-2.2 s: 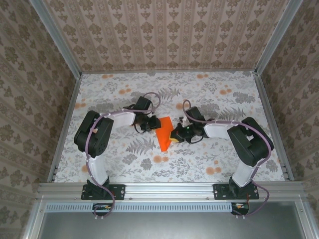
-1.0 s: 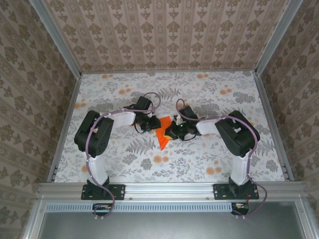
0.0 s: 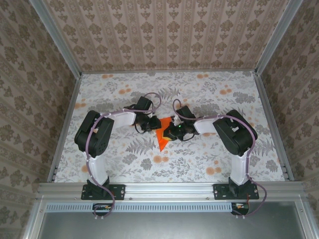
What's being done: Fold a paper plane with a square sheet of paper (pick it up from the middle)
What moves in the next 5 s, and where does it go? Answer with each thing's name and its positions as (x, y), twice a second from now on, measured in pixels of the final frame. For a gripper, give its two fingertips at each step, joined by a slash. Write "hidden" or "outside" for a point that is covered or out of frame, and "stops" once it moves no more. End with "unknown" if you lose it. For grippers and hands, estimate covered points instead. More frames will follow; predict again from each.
robot's left gripper: (157, 129)/(160, 128) (157, 129)/(160, 128) (157, 129)/(160, 128) (153, 131)/(157, 130) (148, 132)/(152, 130) (154, 133)/(158, 132) (157, 135)/(159, 134) (157, 136)/(158, 135) (157, 136)/(157, 136) (157, 136)/(157, 135) (152, 135)/(156, 134)

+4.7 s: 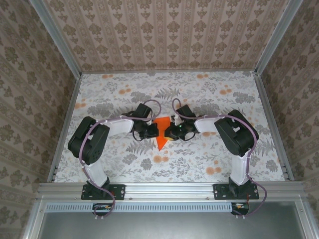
robot's left gripper: (157, 135)/(157, 135) (152, 132)/(156, 131) (163, 139)/(165, 139) (163, 143)/(164, 143) (162, 144)/(162, 144) stops
robot's right gripper: (164, 137)/(165, 138) (165, 138)/(165, 138) (165, 138)/(165, 138) (165, 137)/(165, 138) (164, 137)/(165, 138) (165, 138)/(166, 138) (170, 135)/(170, 135) (169, 132)/(169, 132) (172, 135)/(172, 135) (175, 129)/(175, 129) (169, 136)/(169, 136)

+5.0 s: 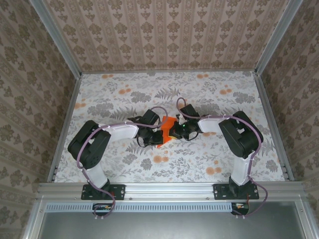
robot's right gripper: (169, 136)/(169, 136) (169, 136)/(169, 136) (169, 136)/(169, 136) (169, 136)/(169, 136) (169, 136)/(169, 136) (166, 136)/(166, 136) (162, 140)/(163, 140) (170, 137)/(170, 137) (183, 131)/(183, 131) (174, 131)/(174, 131) (170, 136)/(170, 136)

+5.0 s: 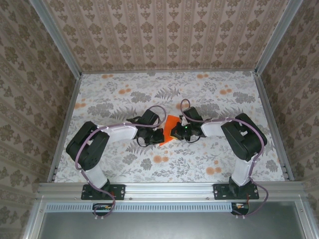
orange folded paper: (172, 128) (171, 128) (171, 128) (171, 128) (171, 128) (171, 128) (171, 128) (171, 128) (171, 128) (178, 128) (180, 128)
robot's left gripper: (163, 141)/(163, 141) (162, 143)/(162, 143) (159, 146)/(159, 146) (162, 136)/(164, 136) (163, 133)/(164, 133) (161, 134)/(162, 134) (161, 134)/(161, 134) (160, 134)/(161, 134) (156, 129)/(163, 128) (160, 125)/(171, 128) (170, 129)/(176, 135)
robot's right gripper: (170, 136)/(170, 136) (170, 135)/(170, 136) (170, 136)/(170, 136) (169, 130)/(172, 132) (177, 126)/(183, 131) (176, 130)/(182, 134) (175, 131)/(179, 134) (172, 129)/(174, 131) (174, 133)/(174, 133) (180, 130)/(180, 130) (179, 127)/(179, 127)

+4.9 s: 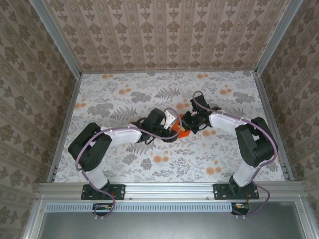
robot's left gripper: (169, 128)/(177, 135) (172, 132)/(175, 135) (174, 136)/(175, 138) (175, 134)/(176, 135) (176, 134)/(177, 135) (176, 137)/(177, 137) (176, 136)/(176, 136) (172, 131)/(176, 132) (175, 130)/(177, 130) (177, 134)/(179, 134) (177, 134)/(177, 134)
robot's right gripper: (179, 127)/(179, 127) (179, 127)/(180, 129) (180, 122)/(187, 130) (187, 118)/(195, 125) (183, 125)/(189, 129) (182, 129)/(188, 133) stops

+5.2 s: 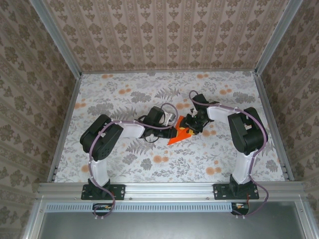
robot's right gripper: (182, 130)/(188, 134) (182, 131)/(188, 134) (182, 131)/(189, 134) (182, 131)/(189, 134) (182, 130)/(188, 134) (185, 121)/(190, 125) (182, 124)/(188, 128) (182, 127)/(188, 130) stops

